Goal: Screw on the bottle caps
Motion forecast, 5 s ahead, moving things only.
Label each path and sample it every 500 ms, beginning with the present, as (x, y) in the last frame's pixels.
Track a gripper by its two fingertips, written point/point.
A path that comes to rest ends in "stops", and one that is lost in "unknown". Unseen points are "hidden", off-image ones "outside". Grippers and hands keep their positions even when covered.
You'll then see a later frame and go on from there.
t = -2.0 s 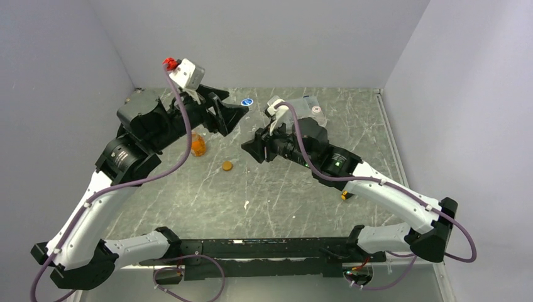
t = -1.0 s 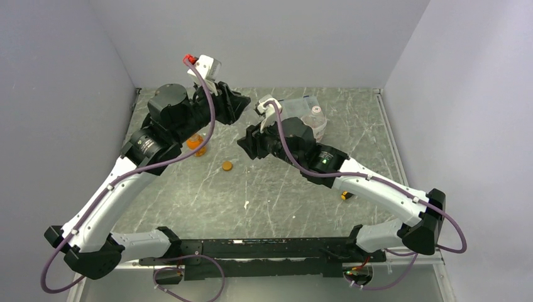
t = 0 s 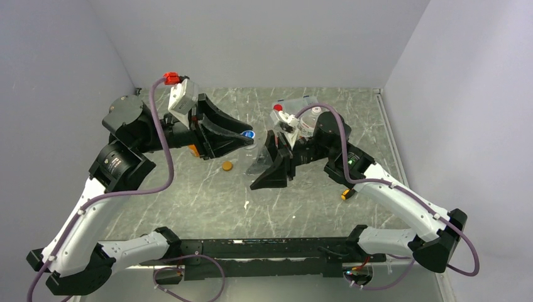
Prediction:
clear plastic bottle: (258, 157) (258, 148) (250, 128) (247, 124) (246, 123) (253, 137) (258, 151) (251, 134) (247, 126) (246, 125) (251, 143)
blue and white cap: (248, 134) (251, 125) (245, 103) hidden (242, 98) (244, 113) (250, 129) (244, 109) hidden hidden (243, 125)
robot's left gripper: (252, 129)/(253, 138) (232, 106)/(243, 128) (227, 88)/(245, 99) (232, 93)/(246, 98) (239, 97)/(245, 99) (243, 111)/(248, 117) (245, 130)/(247, 147) (230, 104)/(246, 122) (231, 95)/(247, 102) (238, 98)/(245, 101) (243, 113)/(247, 119)
robot's right gripper: (250, 185)/(246, 173) (248, 171)/(247, 159) (237, 147)/(245, 139) (237, 141)/(246, 134) (236, 141)/(245, 134) (242, 160)/(243, 150) (252, 181)/(245, 169) (240, 154)/(246, 144) (234, 146)/(242, 138) (234, 144)/(243, 136) (240, 164)/(239, 154)

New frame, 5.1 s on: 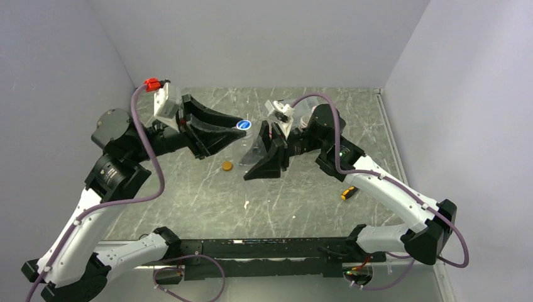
clear plastic bottle: (252, 148) (249, 138) (246, 130) (246, 126) (248, 127) (257, 142) (257, 136) (253, 130) (252, 129) (251, 128) (252, 147)
blue and white cap: (243, 125) (242, 116) (240, 106) (240, 100) (242, 102) (250, 119) (251, 112) hidden hidden hidden (243, 125)
robot's left gripper: (245, 122)/(247, 130) (232, 111)/(244, 133) (230, 95)/(246, 104) (236, 97)/(244, 101) (239, 98)/(246, 102) (246, 118)/(250, 124) (233, 110)/(245, 131) (238, 95)/(253, 106) (243, 100)/(251, 106) (244, 103)/(249, 107) (251, 120)/(253, 128)
robot's right gripper: (244, 175)/(239, 163) (240, 166)/(240, 154) (233, 147)/(241, 138) (236, 142)/(245, 135) (237, 144)/(245, 135) (248, 167)/(248, 156) (249, 159)/(251, 147) (240, 150)/(246, 140) (240, 149)/(247, 139) (240, 149)/(247, 140) (242, 173)/(240, 161)

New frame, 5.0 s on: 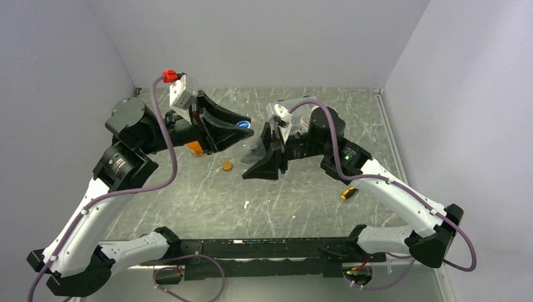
clear plastic bottle: (252, 148) (251, 145) (250, 140) (250, 135) (245, 126) (245, 120) stops
blue and white cap: (243, 125) (242, 123) (241, 117) (242, 114) (241, 105) hidden (247, 99) (247, 99) hidden hidden hidden
robot's left gripper: (251, 122)/(254, 129) (244, 113)/(253, 131) (244, 114)/(251, 126) (247, 117)/(251, 123) (237, 106)/(244, 110) (240, 100)/(246, 102) (244, 99)/(249, 101) (244, 102)/(250, 105) (243, 101)/(252, 105) (240, 103)/(254, 110) (236, 102)/(257, 110)
robot's right gripper: (242, 175)/(240, 163) (242, 171)/(241, 159) (240, 164)/(242, 152) (241, 160)/(247, 145) (259, 146)/(280, 132) (284, 139)/(309, 131) (287, 144)/(312, 135) stops

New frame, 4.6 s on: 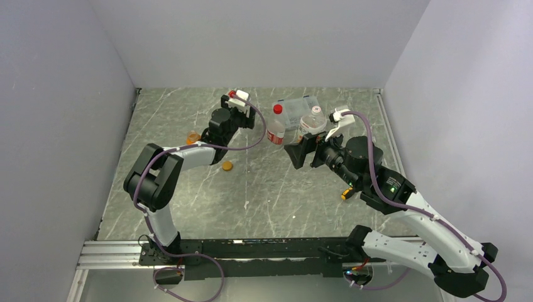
small orange bottle: (197, 144) (197, 144) (197, 144) (197, 144) (197, 144) (197, 144) (197, 144) (197, 144) (197, 144) (201, 145) (214, 153)
robot's left gripper: (239, 103)/(256, 110) (236, 102)/(256, 110) (234, 98)/(255, 107) (216, 97)/(241, 103) (180, 133)/(199, 130) (181, 141)/(195, 137) (185, 141)/(198, 138) (187, 136)/(198, 134) (187, 136)/(198, 134) (189, 138)/(198, 136) (211, 145)/(220, 145)
robot's right gripper: (286, 145)/(311, 136) (285, 145)/(310, 136) (285, 145)/(310, 136) (284, 146)/(308, 137) (274, 154)/(298, 145) (272, 155)/(296, 145) (272, 154)/(295, 145) (272, 154)/(295, 145) (272, 155)/(296, 146) (273, 156)/(296, 146) (260, 168)/(278, 151)

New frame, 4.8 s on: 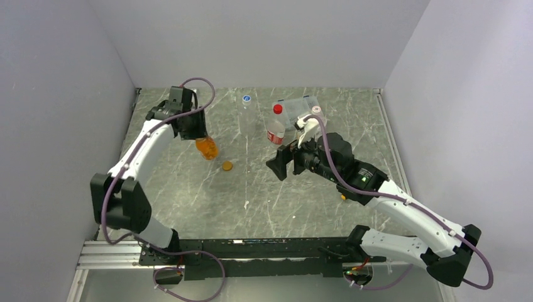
small orange bottle: (206, 147) (228, 164) (246, 172) (250, 166) (263, 159) (273, 157) (277, 158) (278, 159) (278, 160) (271, 163) (261, 165)
orange cap: (227, 166) (227, 166) (227, 166) (227, 166) (227, 166) (227, 166) (227, 166) (227, 166) (233, 154) (244, 144) (246, 151)
robot's left gripper: (197, 138)/(207, 137) (232, 158)/(239, 160) (239, 159)/(246, 161) (243, 154)/(249, 157) (223, 138)/(243, 143) (209, 150)/(230, 148) (217, 163)/(233, 163) (222, 164)/(232, 163) (228, 160)/(236, 160) (245, 141)/(252, 140) (247, 149)/(253, 148)
robot's right gripper: (267, 162)/(287, 148) (250, 177)/(266, 158) (243, 182)/(259, 163) (246, 179)/(257, 166) (256, 173)/(269, 162) (269, 173)/(283, 163) (270, 174)/(284, 164) (272, 175)/(285, 165) (273, 175)/(286, 164) (265, 180)/(277, 168) (256, 183)/(267, 169)

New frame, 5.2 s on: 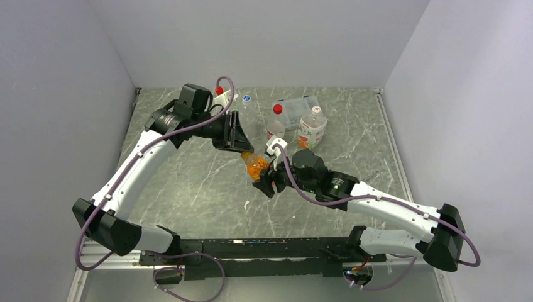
small orange bottle: (257, 166) (256, 168) (253, 170) (253, 173) (251, 177) (250, 180) (248, 188) (247, 175) (249, 157) (251, 142) (250, 140)
orange cap: (247, 154) (248, 159) (246, 162) (245, 166) (244, 169) (243, 171) (242, 176) (243, 159) (245, 143) (248, 128) (247, 128)
robot's left gripper: (247, 151)/(253, 150) (248, 155)/(254, 155) (246, 158)/(252, 158) (245, 161)/(251, 162) (244, 166)/(250, 166) (245, 164)/(249, 168) (249, 168)/(249, 174) (247, 153)/(251, 169) (237, 113)/(252, 132) (225, 111)/(247, 119) (229, 113)/(248, 119)
robot's right gripper: (254, 183)/(264, 169) (254, 184)/(264, 170) (252, 186)/(263, 172) (253, 190)/(262, 174) (253, 194)/(261, 178) (251, 200)/(255, 185) (249, 209)/(247, 194) (244, 194)/(244, 178) (243, 175)/(249, 159) (242, 158)/(253, 144) (240, 156)/(253, 143)

